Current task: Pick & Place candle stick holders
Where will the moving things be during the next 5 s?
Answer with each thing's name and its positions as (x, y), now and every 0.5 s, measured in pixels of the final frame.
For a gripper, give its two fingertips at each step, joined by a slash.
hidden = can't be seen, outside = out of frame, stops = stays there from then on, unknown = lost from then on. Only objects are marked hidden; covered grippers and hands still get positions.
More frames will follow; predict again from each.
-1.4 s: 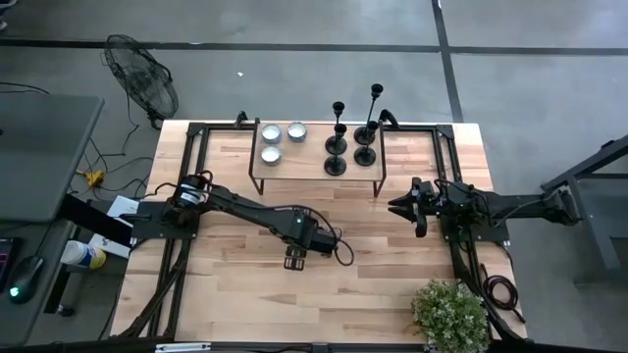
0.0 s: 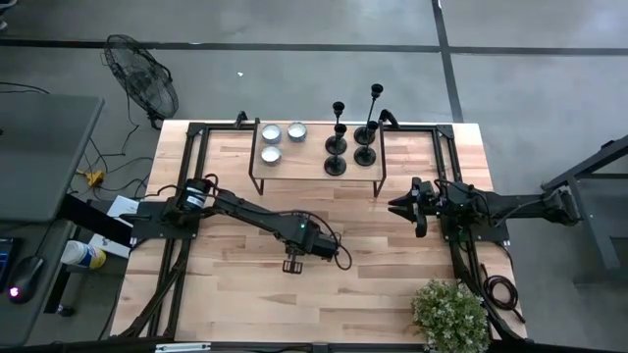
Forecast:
robot's left gripper: (298, 242)/(298, 243) (298, 244)/(297, 247) (298, 241)/(296, 247) (296, 242)/(296, 243) (292, 243)/(292, 244) (297, 233)/(297, 233) (296, 203)/(296, 203) (295, 183)/(295, 183) (287, 173)/(287, 173) stops

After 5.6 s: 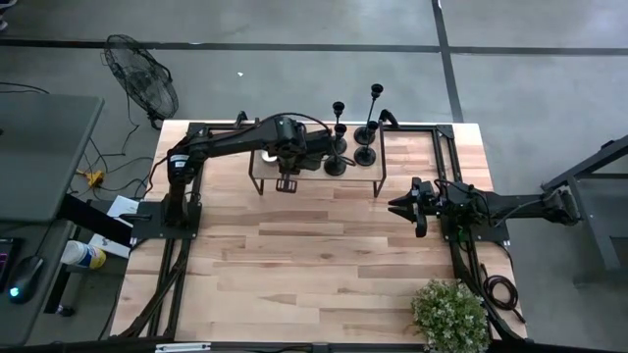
robot's left gripper: (292, 166)/(292, 166) (293, 166)/(293, 166) (292, 165)/(292, 165) (291, 165)/(291, 165) (292, 160)/(291, 164) (287, 158)/(286, 162) (287, 176)/(287, 181) (267, 199)/(266, 205) (246, 204)/(245, 209) (248, 208)/(247, 213) (250, 202)/(250, 207)

